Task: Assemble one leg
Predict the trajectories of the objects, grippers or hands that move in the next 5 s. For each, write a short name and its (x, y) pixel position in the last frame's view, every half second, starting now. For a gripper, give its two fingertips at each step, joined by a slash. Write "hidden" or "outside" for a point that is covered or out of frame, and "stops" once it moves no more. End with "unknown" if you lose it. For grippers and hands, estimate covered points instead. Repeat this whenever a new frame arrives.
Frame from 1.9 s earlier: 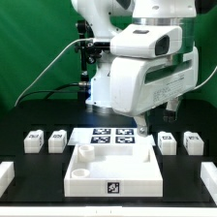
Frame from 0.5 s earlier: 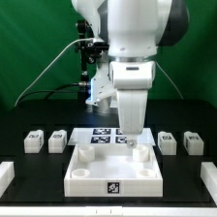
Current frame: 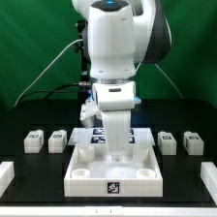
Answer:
white square tabletop: (114, 171) (114, 171) (114, 174) (114, 174) (164, 182) (164, 185) stops
gripper: (117, 159)/(115, 145) (115, 156)/(115, 148) (115, 152)/(115, 151) (115, 152)/(115, 151) (155, 159)/(155, 158) (158, 166)/(158, 164) (159, 169)/(157, 162) (159, 173)/(155, 158) (159, 173)/(155, 158) (162, 154)/(172, 140) (177, 143)/(204, 134)

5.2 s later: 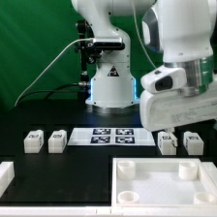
white table leg with tags: (194, 143) (194, 143) (194, 143) (197, 143) (200, 143) (201, 143) (201, 140) (199, 123) (197, 102) (203, 91) (199, 103)
gripper: (183, 144)/(215, 137) (188, 139)/outside (187, 134)/(215, 130) (184, 137)/(212, 135) (190, 137)/(206, 136) (192, 137)/(204, 136) (191, 136)/(204, 136) (193, 121)/(208, 119) (185, 109)/(200, 106) (192, 100)/(209, 97) (185, 112)/(203, 111)

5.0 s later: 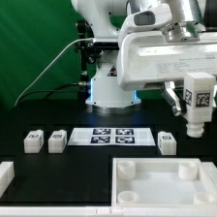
white table leg with tags: (199, 103) (200, 125) (202, 147) (204, 158) (206, 164) (207, 168) (207, 169) (207, 173) (207, 175) stops
gripper: (185, 112)/(203, 111) (192, 128)/(211, 126) (189, 159)/(207, 156) (192, 165)/(210, 163) (193, 173)/(211, 170) (194, 175)/(213, 171) (195, 175)/(213, 172) (197, 179)/(215, 176) (196, 182)/(214, 179) (195, 181)/(213, 179) (186, 183)/outside

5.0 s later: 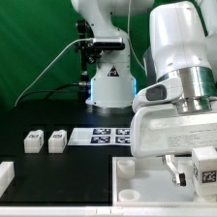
gripper: (186, 183)/outside (184, 184)/outside (181, 177)/outside (181, 151)/outside (186, 162)/outside (193, 166)/outside (195, 166)/(215, 163) (199, 162)/(215, 167) (207, 163)/(215, 171) (206, 161)/outside (196, 160)/outside

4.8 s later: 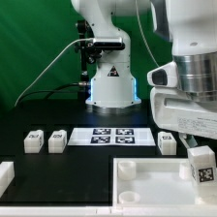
white table leg with tags: (203, 175) (203, 175) (204, 176) (205, 175) (209, 175) (209, 175) stops
gripper: (199, 158)/outside (188, 164)/outside (191, 166)/outside (198, 164)/outside (212, 163)/outside (211, 162)/outside (193, 164)/outside (191, 167)/outside (201, 165)/outside (207, 166)/(213, 174) (202, 163)/outside

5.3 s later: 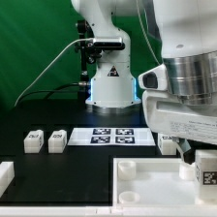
gripper: (194, 161)/outside (190, 170)/outside (200, 171)/outside (195, 171)/(209, 177) (195, 168)/(213, 178) (188, 170)/outside (189, 174)/outside (195, 172)/(215, 175) (196, 170)/(201, 178) (192, 166)/(207, 182) (192, 166)/(208, 183)

